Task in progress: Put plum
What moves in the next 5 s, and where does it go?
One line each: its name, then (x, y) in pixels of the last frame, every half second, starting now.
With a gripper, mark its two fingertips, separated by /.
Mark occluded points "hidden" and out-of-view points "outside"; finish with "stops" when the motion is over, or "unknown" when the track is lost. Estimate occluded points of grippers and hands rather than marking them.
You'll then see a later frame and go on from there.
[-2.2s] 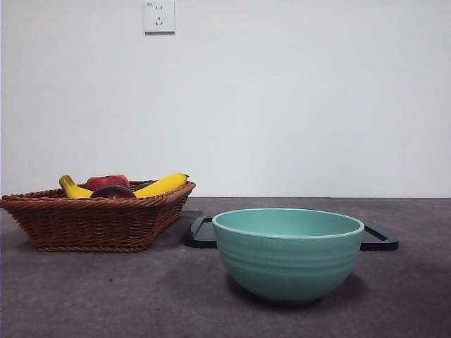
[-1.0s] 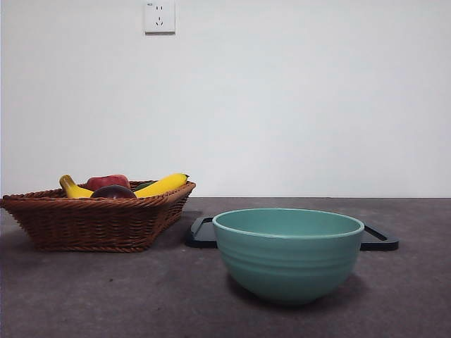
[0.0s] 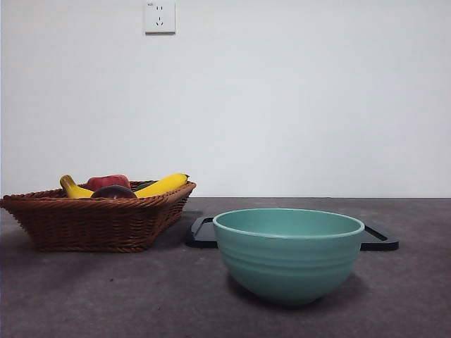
dark red plum: (113, 208) (113, 208) (113, 208) (113, 208) (113, 208) (125, 165) (145, 92) (243, 114) (279, 215) (285, 246) (290, 246)
left gripper: outside outside (66, 134)/(124, 118) (75, 168)/(131, 158) (89, 203)/(136, 200) (106, 166)/(147, 163) (126, 95)/(167, 88) (223, 121)/(270, 104) (261, 217)/(308, 213) (268, 217)/(317, 213) (215, 116)/(266, 112)

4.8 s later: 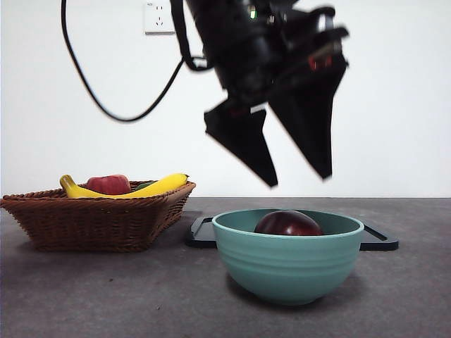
dark red plum: (290, 246) (290, 246) (290, 246) (290, 246) (290, 246) (290, 246) (283, 224) (274, 186) (280, 188) (276, 206) (276, 206)
teal bowl: (288, 255) (288, 255) (288, 255) (288, 255) (288, 255) (288, 255) (281, 233) (272, 193) (278, 193) (274, 213) (274, 213)
left gripper: (273, 185)/(326, 177) (117, 1)/(165, 5) (71, 63)/(108, 9) (72, 82)/(106, 13) (73, 88)/(105, 15) stops
right gripper: outside outside outside outside (340, 144)/(385, 170) (321, 196)/(353, 208) (313, 211)/(327, 215) (308, 181)/(315, 183) (310, 184)/(316, 186) (304, 204)/(311, 206) outside

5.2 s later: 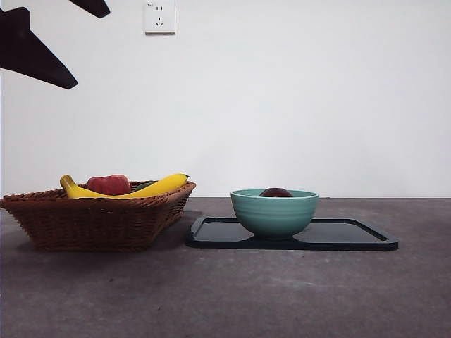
dark red plum: (276, 206) (276, 206) (276, 206) (276, 206) (276, 206) (276, 206) (276, 206) (276, 206) (277, 206) (274, 166) (258, 71)
left gripper: (74, 87)/(106, 15) (78, 84)/(110, 13) (78, 84)/(110, 13) (124, 68)/(160, 8) (181, 49)/(223, 2) (245, 129)/(287, 108) (253, 189)/(298, 179) (257, 202)/(302, 197) (262, 205)/(302, 203) (258, 166)/(292, 163) (241, 74)/(275, 63)
right gripper: outside (428, 46)/(447, 66) (424, 42)/(443, 62) (424, 41)/(443, 62) stops

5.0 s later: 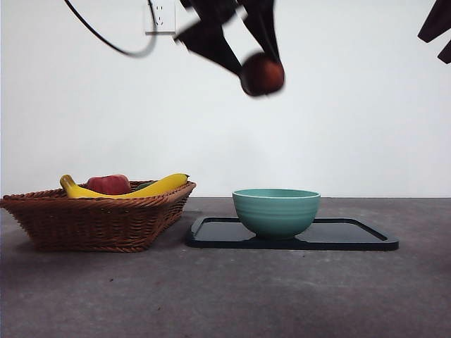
dark red plum: (262, 74) (155, 5) (111, 121) (101, 194) (100, 208) stops
left gripper: (246, 77)/(280, 66) (135, 4)/(172, 2) (94, 119)/(129, 113) (86, 189)/(120, 189) (86, 179)/(124, 178) (85, 143)/(130, 139) (90, 78)/(132, 40) (61, 85)/(99, 20) stops
right gripper: (421, 39)/(441, 61) (421, 39)/(441, 61) (421, 39)/(441, 61) (421, 39)/(441, 61) (420, 39)/(440, 60) (420, 39)/(440, 60) (420, 39)/(440, 60) (419, 39)/(439, 61) (398, 52)/(427, 76) (324, 124)/(357, 139) (306, 187)/(326, 194)

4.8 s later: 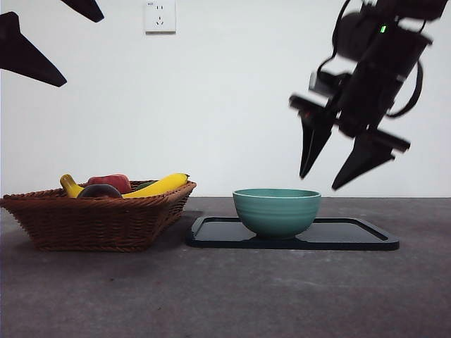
teal bowl: (276, 213) (279, 205) (288, 115) (303, 147) (291, 240) (285, 258) stops
left gripper: (63, 84)/(101, 19) (64, 83)/(101, 19) (64, 83)/(101, 19) (64, 83)/(101, 19) (64, 83)/(101, 19) (64, 83)/(101, 19) (62, 84)/(100, 20) (60, 86)/(97, 21) (66, 74)/(87, 38) (73, 60)/(78, 54) outside
right gripper: (302, 177)/(334, 188) (311, 197)/(317, 199) (326, 107)/(331, 109) (342, 130)/(351, 133) (330, 214)/(339, 218) (314, 225)/(339, 227) (343, 100)/(368, 119) (370, 21)/(395, 51) (384, 25)/(400, 45) (389, 32)/(396, 39) (389, 32)/(396, 39)

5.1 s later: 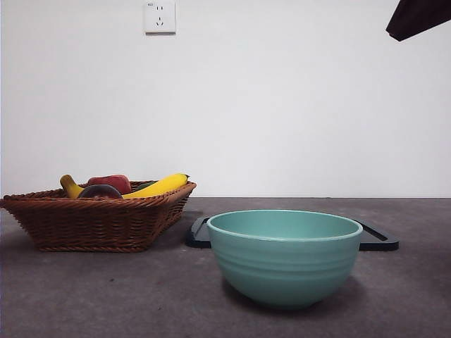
right gripper: (389, 32)/(396, 39) (389, 32)/(396, 39) (389, 32)/(396, 39) (389, 32)/(396, 39) (393, 30)/(401, 37) (400, 27)/(407, 35) outside outside outside outside outside

